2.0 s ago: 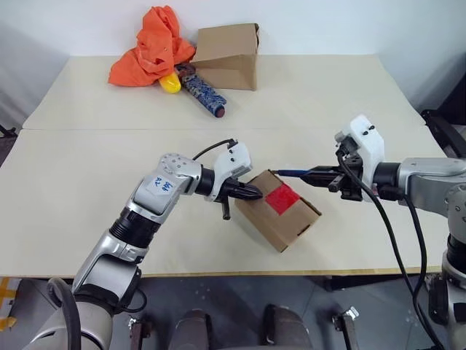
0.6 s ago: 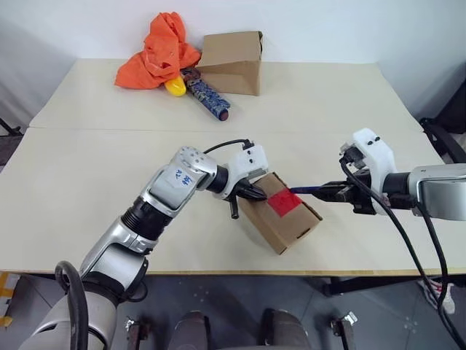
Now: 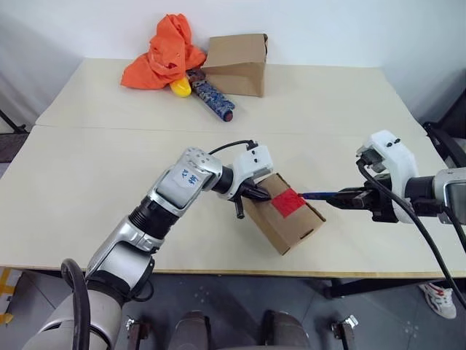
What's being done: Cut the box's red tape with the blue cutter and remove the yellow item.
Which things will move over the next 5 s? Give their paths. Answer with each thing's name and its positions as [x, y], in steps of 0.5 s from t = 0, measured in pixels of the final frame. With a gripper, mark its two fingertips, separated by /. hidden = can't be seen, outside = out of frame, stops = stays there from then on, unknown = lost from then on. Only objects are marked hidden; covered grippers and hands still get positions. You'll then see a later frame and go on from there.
blue cutter: [335, 196] [325, 194] [328, 200] [330, 206] [330, 207] [325, 203] [322, 195] [319, 192] [318, 194] [320, 197] [321, 197]
right gripper: [325, 200]/[327, 197] [312, 197]/[314, 194] [320, 208]/[321, 205] [327, 219]/[329, 216] [330, 223]/[331, 220] [323, 218]/[324, 215] [319, 210]/[321, 207] [316, 207]/[318, 205] [316, 209]/[317, 206] [318, 211]/[320, 209] [320, 212]/[321, 209]

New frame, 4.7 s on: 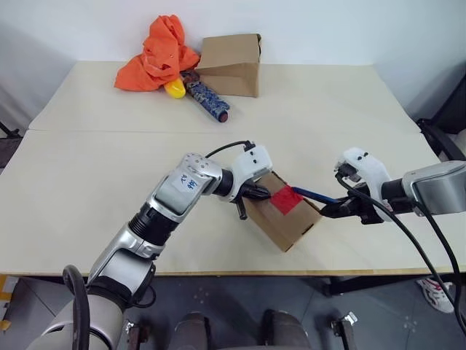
blue cutter: [321, 198] [321, 196] [324, 197] [328, 201] [333, 200] [326, 196] [320, 192] [323, 196] [328, 202] [335, 213] [322, 206]
right gripper: [319, 213]/[320, 210] [320, 212]/[322, 209] [324, 215]/[325, 212] [330, 220]/[331, 217] [336, 220]/[336, 217] [329, 216]/[329, 213] [322, 212]/[323, 209] [326, 216]/[326, 213] [334, 225]/[334, 222] [343, 236]/[343, 233] [326, 226]/[327, 223]

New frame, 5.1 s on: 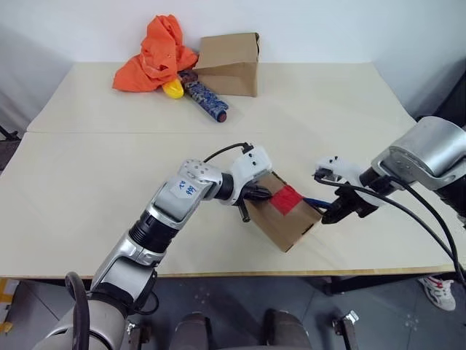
cardboard box with red tape: [282, 211] [284, 210] [285, 210] [285, 211] [280, 209] [279, 209] [270, 208] [256, 208] [242, 207] stops
blue cutter: [318, 203] [321, 197] [345, 198] [366, 190] [352, 195] [356, 199] [360, 201] [361, 202] [359, 201] stops
left gripper: [272, 196]/[271, 193] [273, 196]/[271, 193] [275, 195]/[273, 192] [274, 196]/[272, 193] [264, 200]/[262, 197] [214, 219]/[213, 217] [223, 217]/[223, 215] [221, 203]/[221, 201] [212, 187]/[211, 185] [229, 191]/[228, 189] [246, 195]/[246, 193]
right gripper: [322, 223]/[323, 220] [323, 213]/[324, 210] [348, 212]/[349, 209] [363, 203]/[365, 201] [348, 204]/[367, 198] [324, 184]/[341, 167] [303, 185]/[311, 175] [290, 189]/[294, 183] [296, 182]/[297, 180] [282, 191]/[290, 180] [268, 200]/[283, 179]

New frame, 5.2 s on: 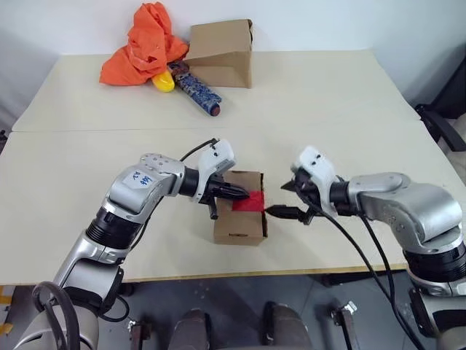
cardboard box with red tape: [241, 208] [239, 207] [237, 207] [237, 207] [239, 208] [245, 208] [245, 209] [237, 209] [250, 201] [262, 192] [269, 184]
blue cutter: [356, 200] [354, 199] [352, 198] [352, 198] [350, 197] [353, 198] [350, 199] [345, 198] [351, 198] [354, 198] [356, 199]
left gripper: [250, 196]/[249, 194] [245, 195]/[245, 192] [242, 193]/[241, 191] [241, 193]/[240, 191] [240, 193]/[239, 191] [240, 193]/[240, 191] [237, 193]/[236, 191] [234, 192]/[234, 190] [240, 188]/[239, 185] [246, 182]/[245, 179] [252, 176]/[251, 174]
right gripper: [265, 210]/[280, 187] [263, 211]/[277, 188] [260, 211]/[274, 189] [257, 213]/[269, 190] [258, 216]/[268, 191] [261, 219]/[274, 195] [268, 216]/[285, 202] [249, 218]/[252, 214] [268, 199]/[270, 196] [280, 180]/[282, 177] [285, 167]/[286, 164]

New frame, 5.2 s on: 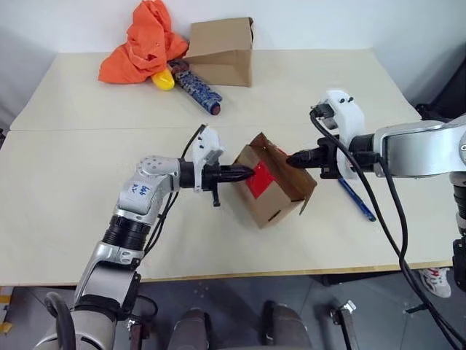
cardboard box with red tape: [272, 181] [265, 177] [261, 176] [264, 176] [266, 181] [265, 186] [269, 185] [274, 186] [272, 190] stops
left gripper: [255, 174]/[253, 171] [258, 176]/[257, 174] [256, 183]/[254, 180] [240, 193]/[239, 190] [224, 204]/[223, 198] [224, 207]/[223, 192] [225, 214]/[222, 186] [223, 215]/[219, 187] [216, 209]/[212, 183] [234, 172]/[232, 137] [248, 206]/[256, 176]
right gripper: [286, 162]/[288, 159] [273, 155]/[275, 152] [269, 154]/[271, 151] [292, 156]/[294, 154] [314, 171]/[315, 168] [306, 193]/[307, 190] [324, 184]/[345, 170] [342, 169]/[371, 149] [362, 160]/[395, 144] [358, 186]/[384, 163] [357, 199]/[384, 169]

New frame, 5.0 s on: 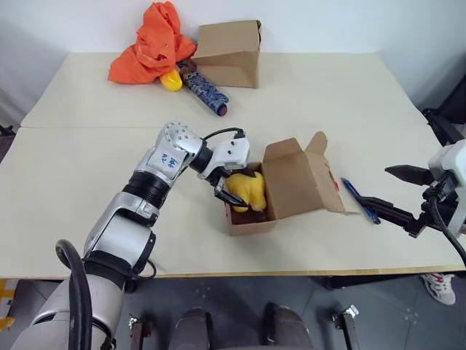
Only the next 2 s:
cardboard box with red tape: [274, 191] [275, 193] [271, 190] [266, 187] [261, 185]
yellow plush toy: [246, 191] [247, 193] [229, 157] [207, 114] [164, 103]
left gripper: [248, 206]/[256, 176] [253, 192]/[252, 183] [233, 153]/[233, 146] [209, 108]/[209, 103] [165, 98]/[165, 94]
right gripper: [357, 199]/[384, 169] [349, 208]/[376, 175] [351, 211]/[372, 173] [352, 212]/[368, 172] [355, 211]/[366, 168]

